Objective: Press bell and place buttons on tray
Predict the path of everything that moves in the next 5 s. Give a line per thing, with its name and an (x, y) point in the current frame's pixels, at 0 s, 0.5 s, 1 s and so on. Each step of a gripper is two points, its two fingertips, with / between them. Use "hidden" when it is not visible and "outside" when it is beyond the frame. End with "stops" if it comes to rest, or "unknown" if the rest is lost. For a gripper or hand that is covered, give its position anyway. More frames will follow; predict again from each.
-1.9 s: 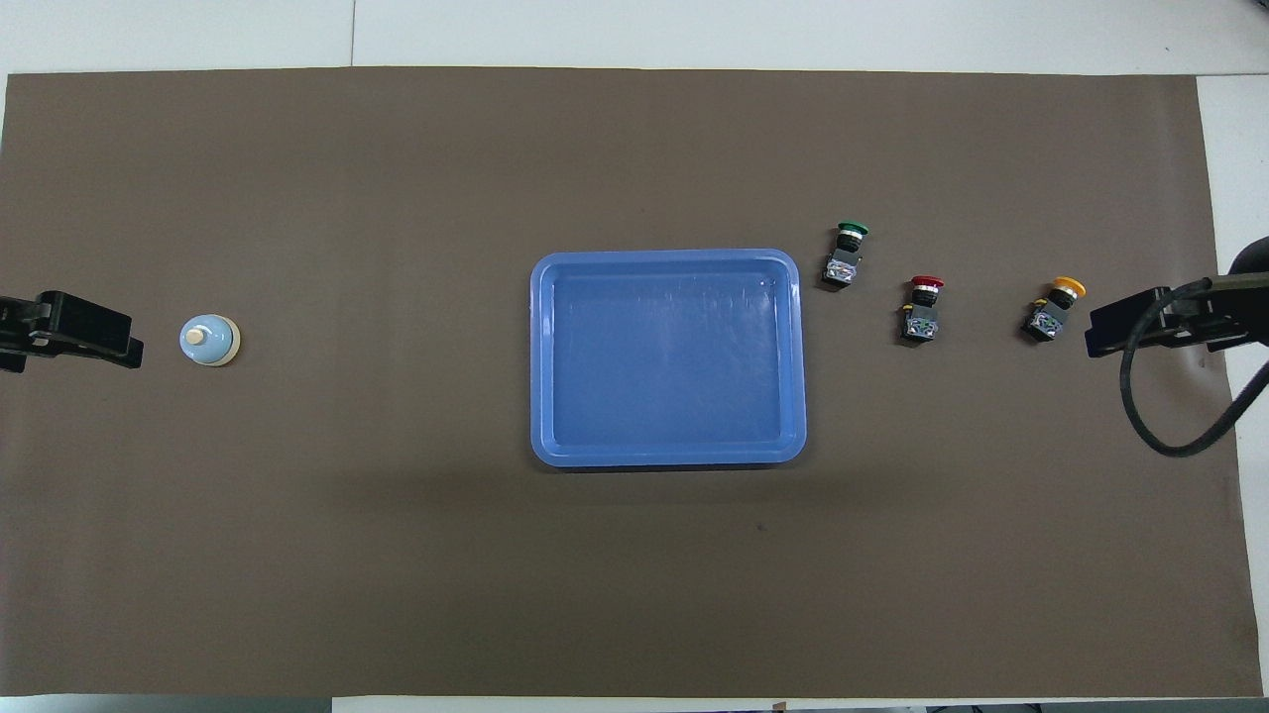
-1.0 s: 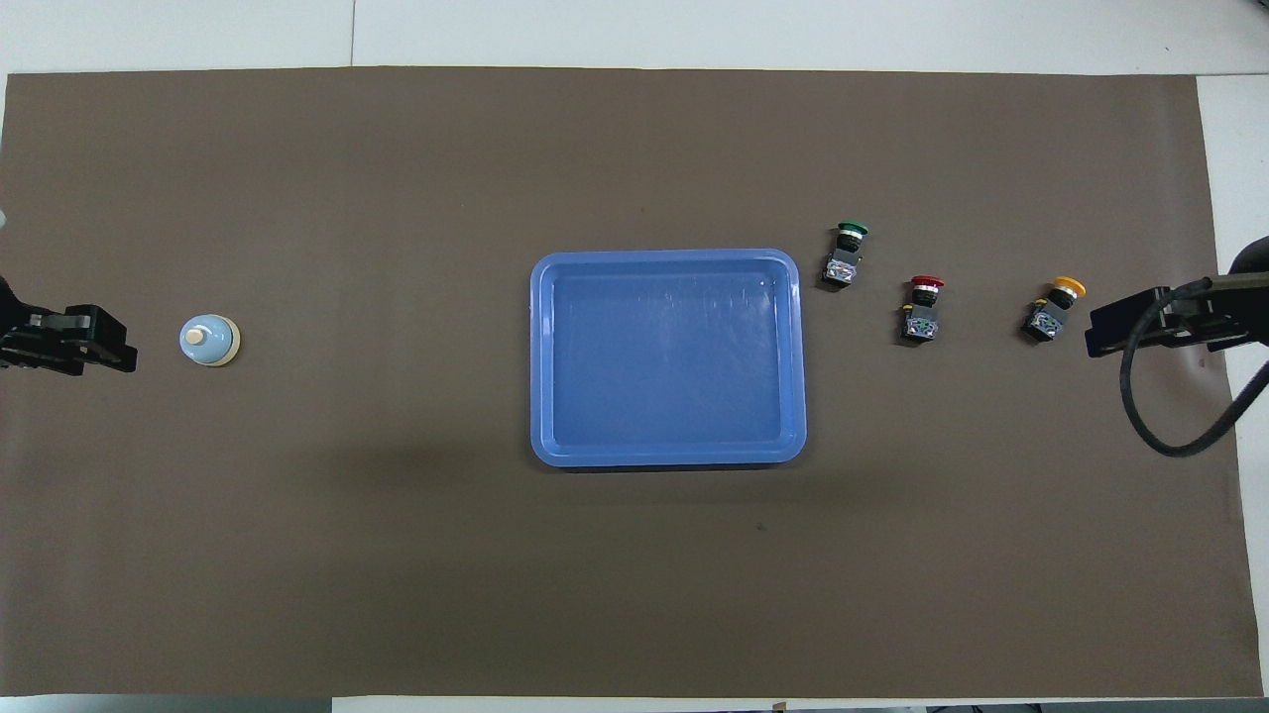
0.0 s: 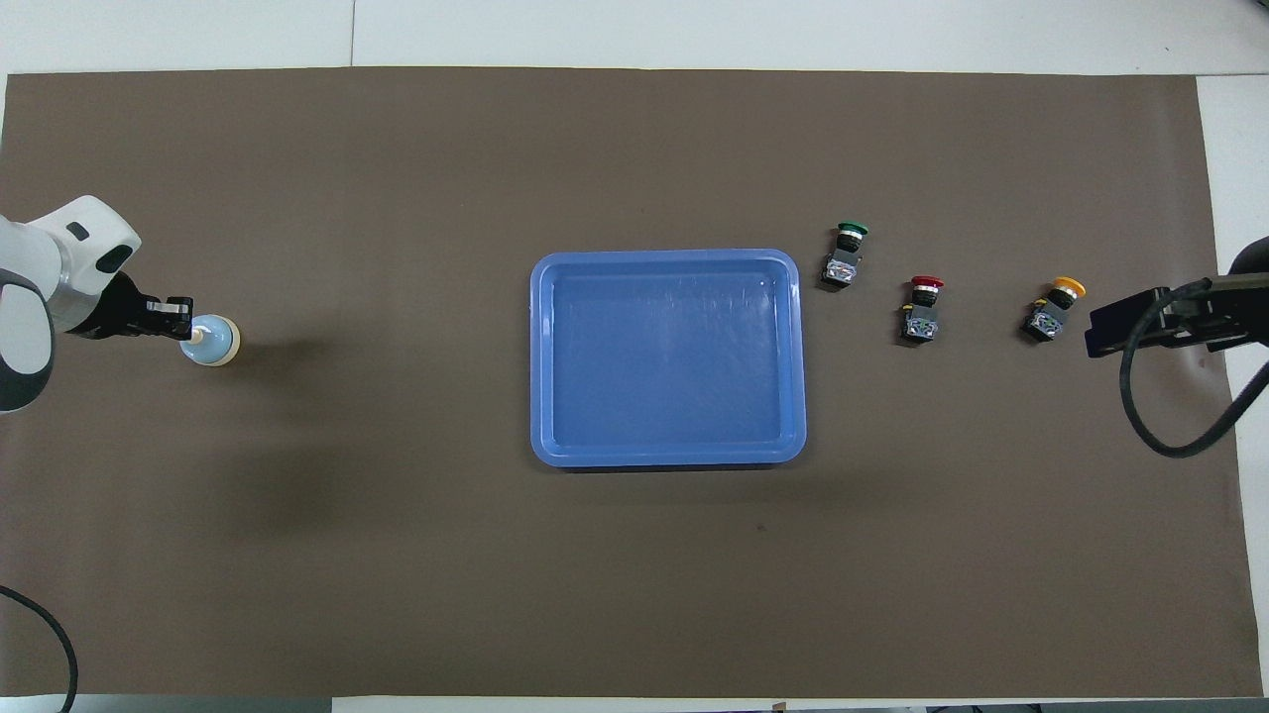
green push button: (845, 255) (845, 255) (845, 255) (845, 255) (845, 255) (845, 255) (845, 255) (845, 255) (846, 254) (806, 252) hidden
robot's left gripper: (179, 326)/(178, 326) (188, 321)/(184, 322) (171, 313)/(96, 316) (151, 357)/(52, 364) (158, 355)/(58, 362) (145, 355)/(45, 364) (165, 356)/(65, 362) stops
robot's right gripper: (1211, 337)/(1098, 342) (1211, 337)/(1098, 342) (1211, 337)/(1098, 342) (1203, 332)/(1090, 338) (1002, 316)/(908, 305) (925, 286)/(850, 276) (898, 282)/(829, 273) (883, 279)/(818, 269) (859, 274)/(830, 270) (833, 268)/(802, 265) (766, 306)/(734, 305)

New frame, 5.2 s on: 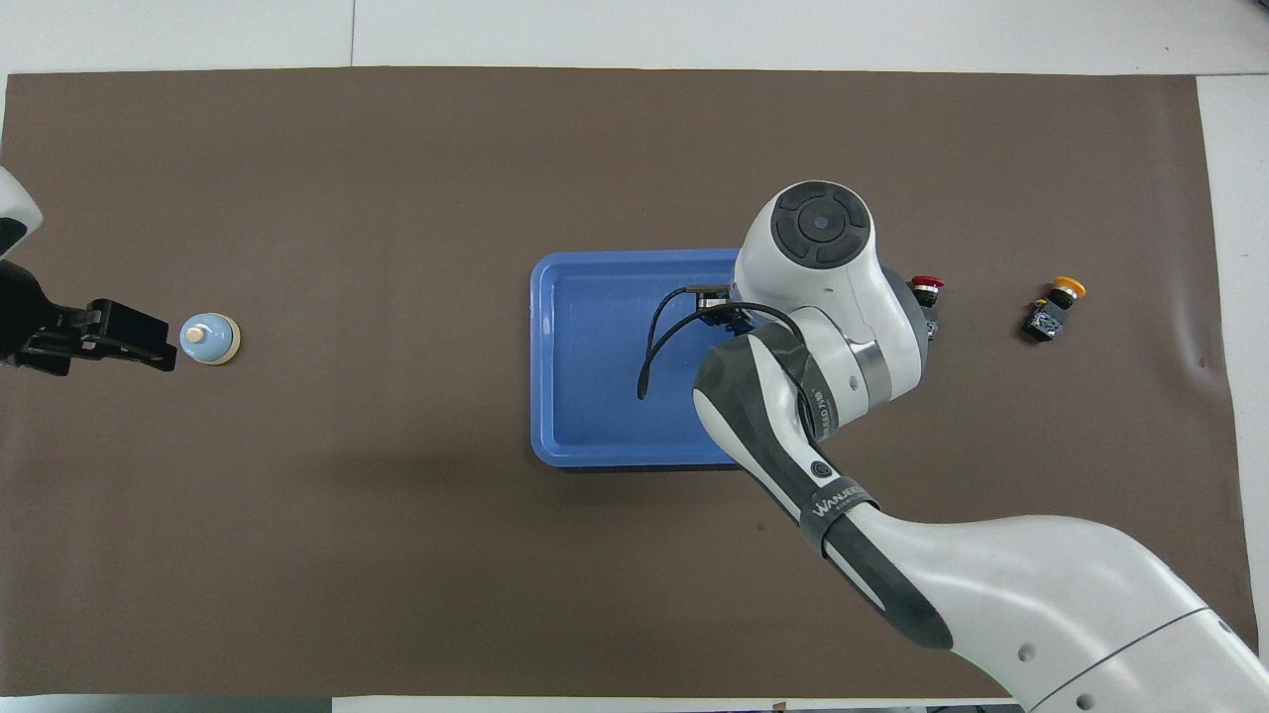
red push button: (922, 309) (922, 309) (922, 309) hidden (922, 309) (924, 309) (925, 301) (866, 284) (769, 281) hidden hidden
robot's right gripper: (763, 323)/(732, 322) (753, 356)/(722, 350) (836, 349)/(761, 327) (982, 317)/(907, 294) (972, 345)/(906, 323) (953, 342)/(898, 323) (936, 335)/(907, 324) (891, 290)/(856, 281) (759, 328)/(722, 324) (720, 347)/(685, 343) (691, 371)/(658, 364)

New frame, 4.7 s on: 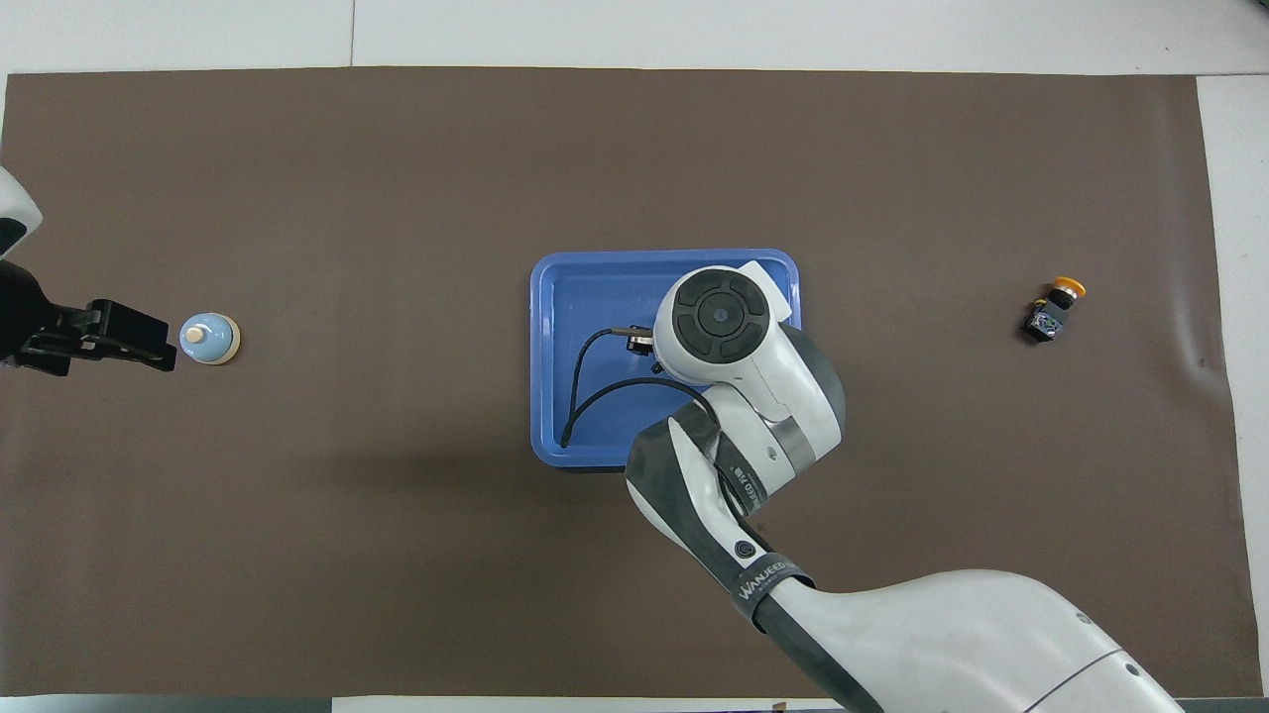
yellow push button: (1053, 309) (1053, 309) (1053, 309) (1053, 309) (1053, 309) (1053, 309) (1053, 309) (1020, 287) (859, 277) hidden hidden
robot's right gripper: (702, 354)/(669, 349) (700, 373)/(653, 359) (854, 320)/(779, 292) (1091, 287)/(1013, 256) (1108, 320)/(1043, 284) (1089, 336)/(1031, 301) (1060, 328)/(1028, 308) (1039, 315)/(1010, 300) (872, 281)/(839, 268) (688, 356)/(654, 348) (624, 362)/(593, 356)

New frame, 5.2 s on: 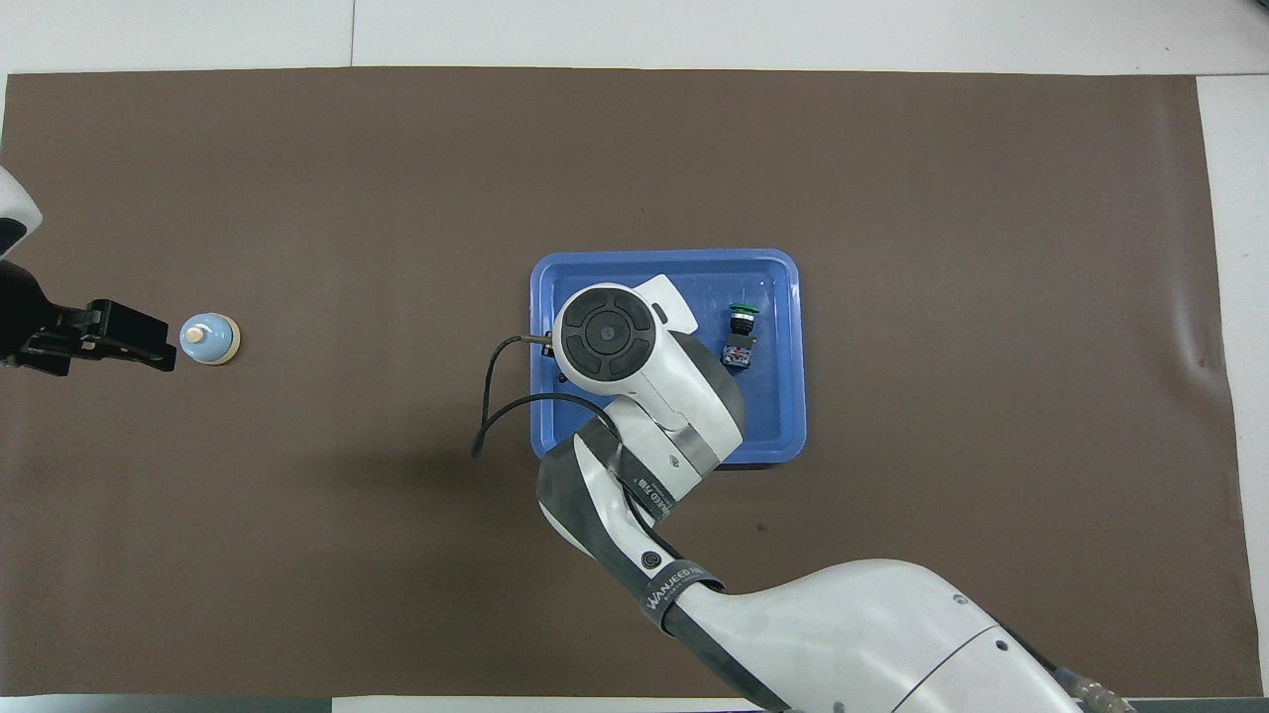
robot's left gripper: (161, 356)/(61, 361) (161, 356)/(61, 361) (161, 356)/(61, 361) (161, 356)/(61, 361) (159, 355)/(58, 362) (107, 342)/(72, 346) (123, 346)/(123, 346) (152, 342)/(151, 342) (184, 340)/(183, 340) (186, 338)/(185, 338) (184, 344)/(123, 347)
robot's right gripper: (621, 361)/(590, 355) (654, 366)/(586, 346) (886, 283)/(801, 265) (1083, 279)/(983, 283) (1218, 331)/(1103, 340) (1203, 328)/(1090, 337) stops

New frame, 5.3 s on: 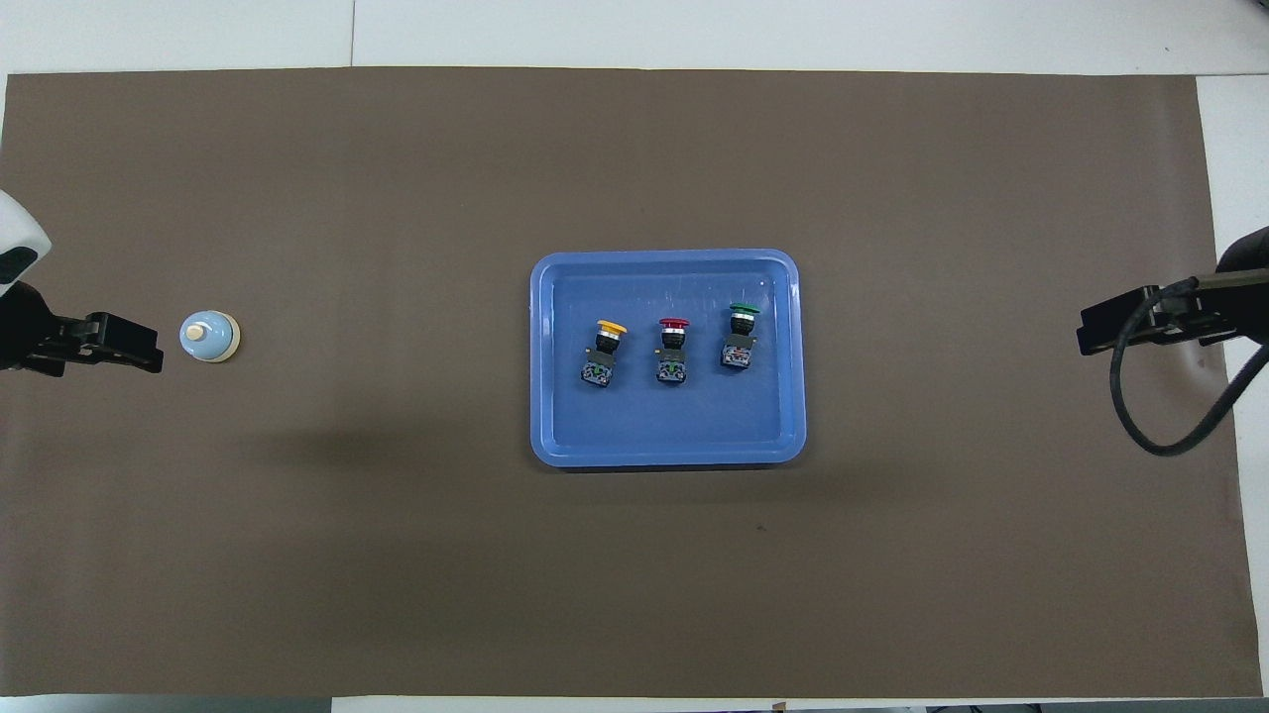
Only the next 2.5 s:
robot's left gripper: (152, 356)/(60, 361) (148, 369)/(52, 371) (148, 351)/(51, 352) (147, 331)/(50, 334) (140, 326)/(42, 329) (134, 332)/(33, 334)

